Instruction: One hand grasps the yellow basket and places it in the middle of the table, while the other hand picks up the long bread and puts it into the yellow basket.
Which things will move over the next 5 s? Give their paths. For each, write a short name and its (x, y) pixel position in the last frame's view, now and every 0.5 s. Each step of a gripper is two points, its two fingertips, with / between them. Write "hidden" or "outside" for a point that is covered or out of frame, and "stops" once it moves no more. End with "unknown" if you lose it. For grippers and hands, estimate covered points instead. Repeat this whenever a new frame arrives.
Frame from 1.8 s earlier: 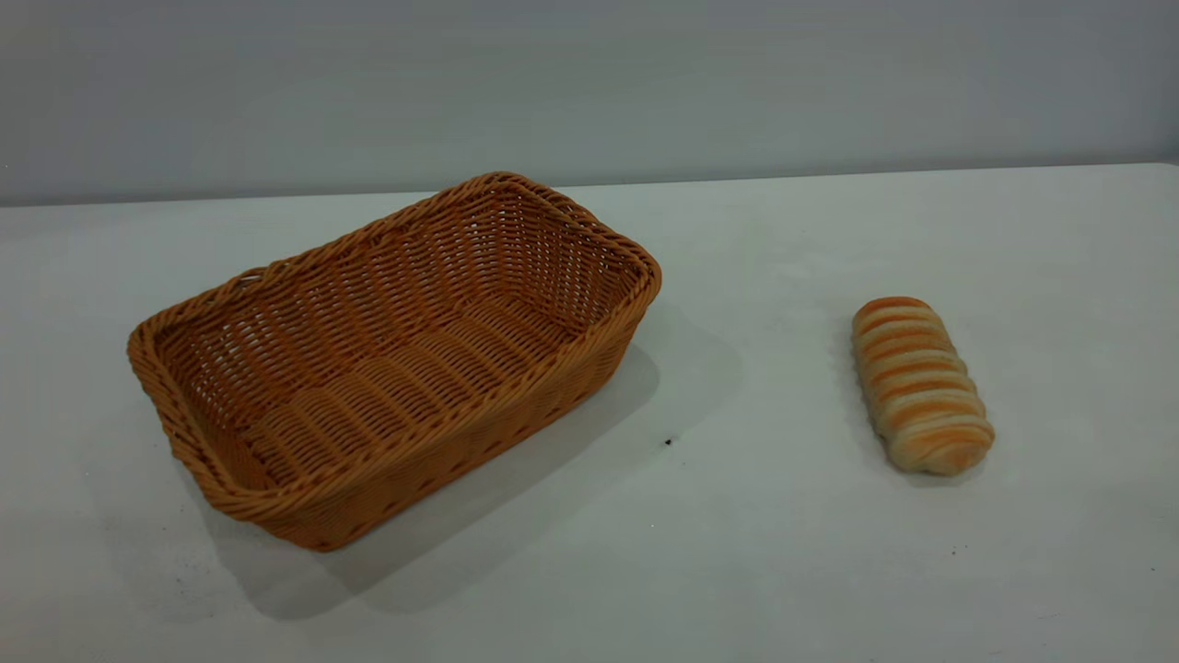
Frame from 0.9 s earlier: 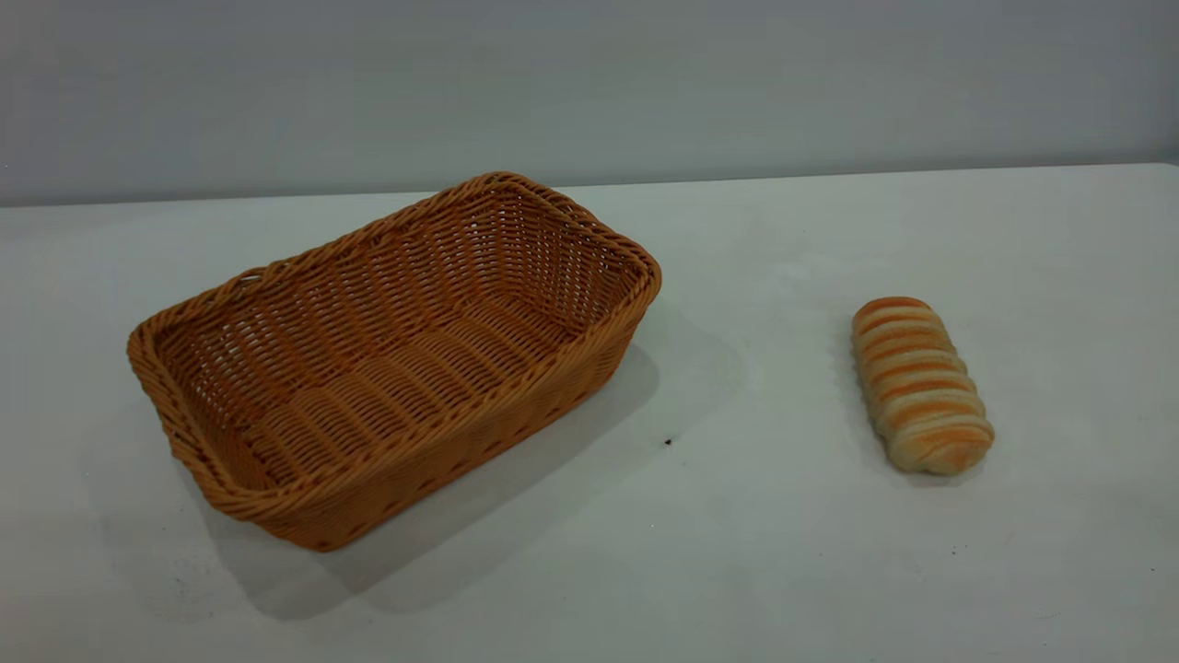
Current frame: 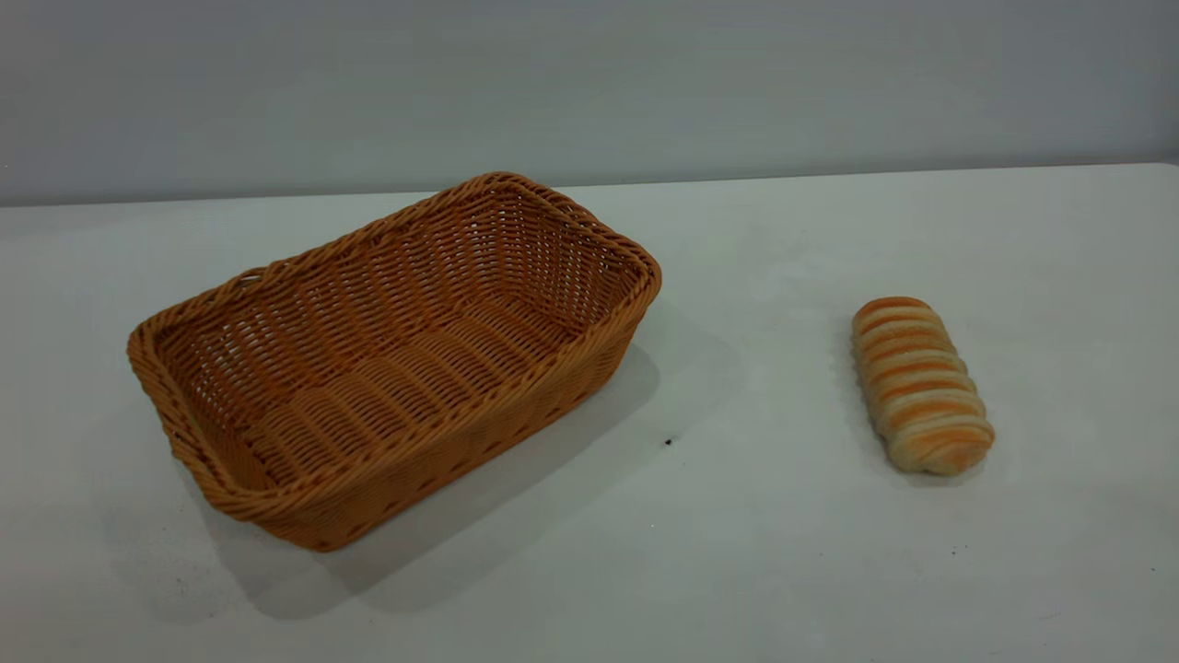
yellow-brown wicker basket: (396, 359) (396, 359) (396, 359) (396, 359) (396, 359) (404, 358) (444, 350) (464, 345) stops
robot's left gripper: outside outside outside (18, 397)/(115, 358) (124, 444)/(212, 407) (201, 451)/(224, 439) (233, 397)/(247, 392) (269, 329)/(281, 326) (245, 342)/(291, 334) (112, 166)/(195, 163) (50, 45)/(134, 40)
robot's right gripper: outside outside outside outside outside outside outside outside outside outside (982, 164)/(1039, 147)

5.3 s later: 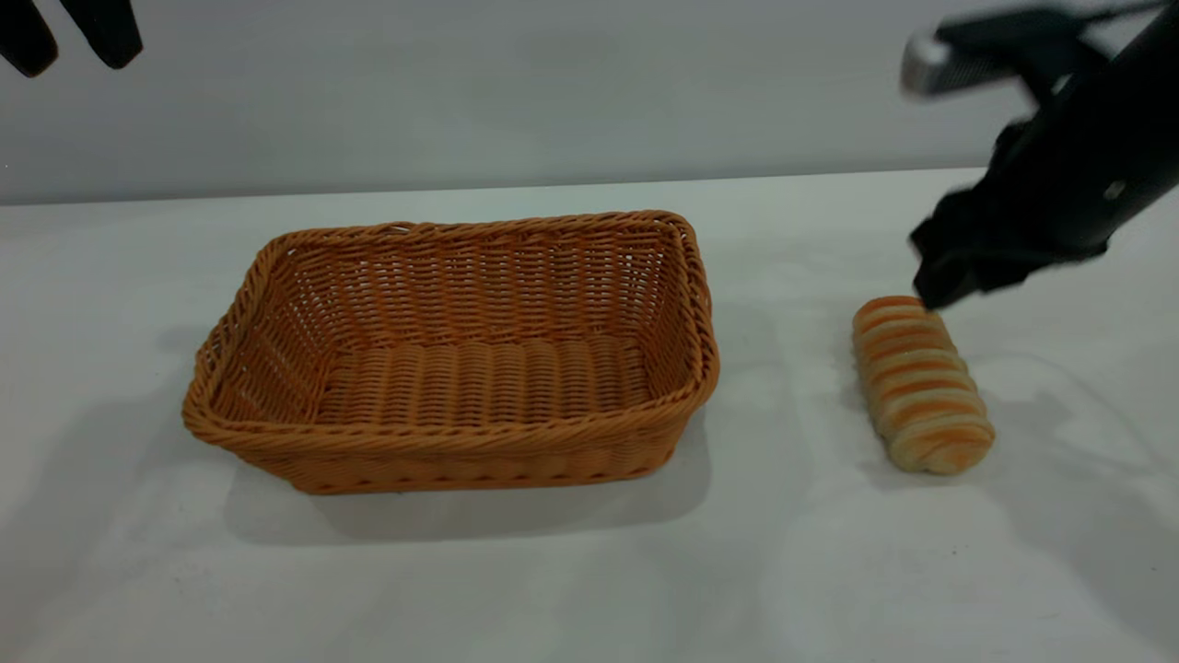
long striped bread: (921, 385) (917, 383) (766, 339) (614, 294) (574, 328) (566, 363) stops
robot's left gripper: (39, 58)/(124, 52) (37, 57)/(122, 51) (34, 59)/(119, 53) (34, 58)/(119, 53) outside outside outside outside outside outside outside
robot's right gripper: (925, 281)/(976, 265) (919, 384)/(956, 370) (891, 218)/(894, 217) (593, 201)/(601, 197) (682, 194)/(712, 184) outside outside outside outside outside outside

